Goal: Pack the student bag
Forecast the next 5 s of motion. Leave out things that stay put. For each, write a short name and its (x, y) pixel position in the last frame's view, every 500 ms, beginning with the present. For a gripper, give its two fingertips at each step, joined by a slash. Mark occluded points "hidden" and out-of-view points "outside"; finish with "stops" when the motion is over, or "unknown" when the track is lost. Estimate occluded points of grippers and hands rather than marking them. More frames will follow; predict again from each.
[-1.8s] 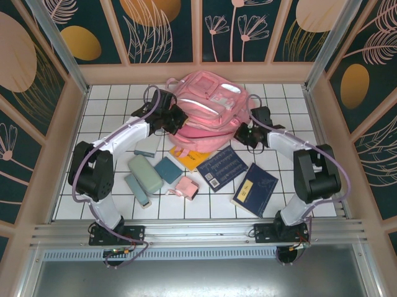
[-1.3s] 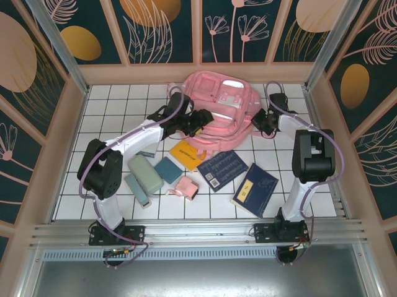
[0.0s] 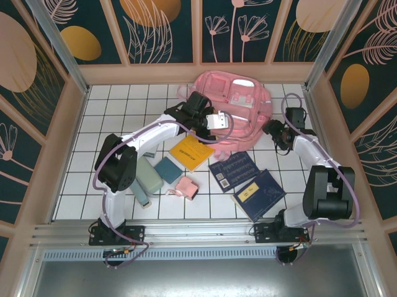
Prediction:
pink backpack: (230, 111) (230, 111) (230, 111) (230, 112) (230, 113) (222, 116) (206, 117) (192, 111) stops
robot's left gripper: (215, 118)/(216, 138) (215, 121)/(216, 135) (215, 122)/(216, 133) (219, 129)/(219, 129) (222, 122)/(222, 123) (222, 104)/(222, 105) (209, 89)/(209, 89) (195, 83)/(195, 83) (202, 91)/(202, 91) (202, 92)/(202, 92) (198, 94)/(206, 95)
robot's right gripper: (267, 129)/(277, 139) (260, 134)/(270, 143) (255, 136)/(265, 144) (253, 138)/(263, 147) (264, 141)/(273, 154) (253, 113)/(260, 124) (229, 87)/(237, 97) (252, 122)/(265, 134) (258, 169)/(275, 185) (252, 181)/(266, 193) (254, 181)/(271, 195)

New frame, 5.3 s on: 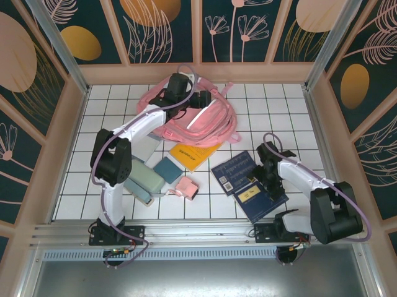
navy book with yellow label: (261, 197) (244, 179) (244, 179) (244, 179) (244, 179) (243, 178) (239, 173) (240, 168) (239, 166) (242, 166) (245, 165)
navy book with QR code: (236, 173) (219, 163) (219, 163) (219, 163) (219, 163) (219, 163) stops
robot's left gripper: (193, 96)/(208, 96) (189, 108)/(207, 107) (221, 143)/(236, 144) (230, 163)/(241, 163) (231, 170)/(241, 168) (232, 170)/(242, 168) (233, 169)/(242, 166) (235, 170)/(244, 167) (233, 168)/(242, 164) (232, 169)/(240, 165) (228, 154)/(240, 153)
robot's right gripper: (253, 181)/(270, 196) (232, 156)/(247, 168) (247, 152)/(261, 164) (251, 177)/(261, 192) (248, 176)/(258, 189) (247, 177)/(257, 190) (247, 169)/(254, 182) (244, 161)/(248, 172) (244, 158)/(248, 167) (247, 165)/(251, 172) (248, 166)/(249, 168)

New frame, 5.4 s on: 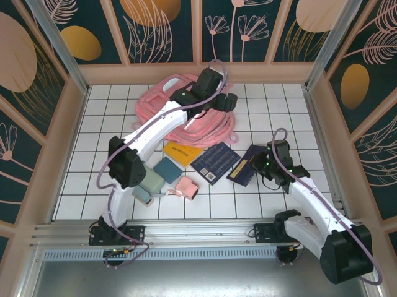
pink backpack: (185, 110) (185, 110) (184, 110) (188, 110) (188, 108) (194, 110) (189, 106) (190, 109) stops
navy book with yellow label: (248, 165) (248, 167) (248, 167) (246, 140) (231, 116) (195, 106) (189, 109) hidden hidden hidden hidden
robot's left gripper: (212, 95)/(231, 100) (198, 113)/(215, 121) (203, 119)/(205, 120) (200, 104)/(200, 104) (190, 81)/(190, 81) (197, 81)/(197, 81) (184, 75)/(184, 75) (189, 79)/(189, 79) (199, 96)/(199, 96) stops
robot's right gripper: (253, 161)/(254, 162) (253, 163)/(254, 164) (252, 164)/(253, 165) (253, 137)/(254, 137) (235, 113)/(236, 114) (203, 98)/(204, 99) (199, 86)/(212, 97) (222, 139)/(233, 148) (216, 170)/(226, 182) (216, 168)/(226, 180) (215, 164)/(224, 175)

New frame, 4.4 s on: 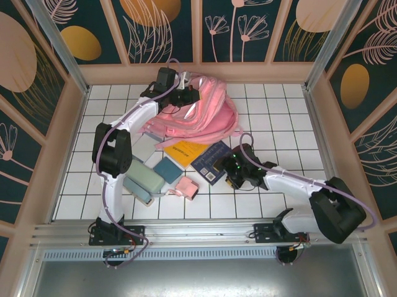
pink backpack: (190, 111) (190, 111) (190, 111) (189, 111) (187, 111) (184, 110) (184, 110) (184, 110) (183, 109) stops
navy book with QR code: (215, 163) (215, 163) (212, 160) (205, 159) (204, 160) (204, 160) (204, 160) (203, 160) (199, 155) (196, 153) (193, 152)
yellow book: (189, 146) (189, 146) (185, 144) (180, 140) (180, 140) (180, 140) (180, 140) (180, 140) (178, 138) (177, 136) (176, 135)
robot's left gripper: (198, 97)/(199, 97) (199, 97)/(199, 97) (200, 100)/(200, 100) (200, 103)/(200, 103) (191, 101)/(199, 99) (189, 135)/(196, 135) (187, 154)/(195, 154) (185, 154)/(194, 154) (189, 153)/(196, 152) (187, 156)/(196, 155) (163, 151)/(171, 149)
robot's right gripper: (216, 168)/(226, 179) (215, 164)/(224, 175) (214, 157)/(221, 168) (207, 142)/(213, 151) (209, 161)/(218, 170) (208, 162)/(217, 171) (207, 162)/(216, 171) (206, 161)/(215, 171) (203, 154)/(209, 165) (200, 151)/(205, 161) (199, 151)/(204, 160)

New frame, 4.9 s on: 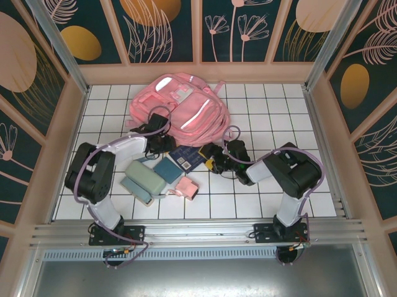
pink backpack: (180, 109) (180, 109) (180, 109) (182, 109) (184, 109) (185, 110) (185, 110) (185, 110) (184, 110) (185, 111) (191, 113)
navy book with QR code: (193, 152) (193, 152) (191, 148) (197, 152) (205, 157) (213, 160) (220, 163) (220, 163) (224, 162) (235, 153) (235, 137)
robot's left gripper: (163, 148)/(172, 146) (168, 150)/(174, 148) (188, 151)/(190, 150) (193, 154)/(194, 154) (185, 143)/(192, 142) (197, 109)/(209, 111) (199, 113)/(213, 116) (199, 116)/(212, 120) (207, 118)/(207, 118) (197, 99)/(197, 99) (196, 89)/(197, 89)
robot's right gripper: (200, 151)/(204, 160) (198, 151)/(203, 160) (197, 151)/(201, 157) (198, 152)/(198, 153) (209, 156)/(210, 157) (222, 163)/(223, 164) (227, 167)/(228, 167) (227, 167)/(228, 168) (229, 166)/(231, 167) (242, 154)/(243, 155) (240, 139)/(241, 140)

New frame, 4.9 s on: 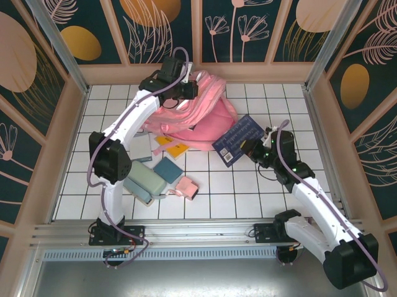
pink backpack: (189, 112) (194, 116) (200, 119) (203, 117) (204, 111) (200, 108) stops
navy book with yellow label: (187, 113) (193, 118) (198, 123) (200, 122) (202, 117) (198, 112) (196, 108) hidden hidden hidden hidden
navy book with QR code: (239, 140) (222, 129) (205, 117) (201, 113) (200, 109) (198, 108) hidden hidden hidden hidden hidden
yellow book: (179, 138) (185, 144) (190, 150) (193, 152) (194, 152) stops
robot's left gripper: (195, 91)/(195, 91) (202, 91)/(202, 91) (205, 90)/(205, 90) (201, 85)/(201, 85) (199, 80)/(199, 80) (196, 72)/(196, 72) (201, 83)/(209, 80) (158, 125)/(169, 119) (164, 138)/(172, 132) (168, 140)/(174, 135) (167, 140)/(175, 134)
robot's right gripper: (243, 145)/(243, 146) (232, 129)/(233, 131) (213, 116)/(213, 117) (207, 121)/(208, 122) (187, 95)/(193, 102) (212, 93)/(223, 99) (222, 121)/(233, 125) (216, 146)/(227, 150) (215, 148)/(224, 152) (214, 148)/(219, 151) (217, 148)/(218, 149)

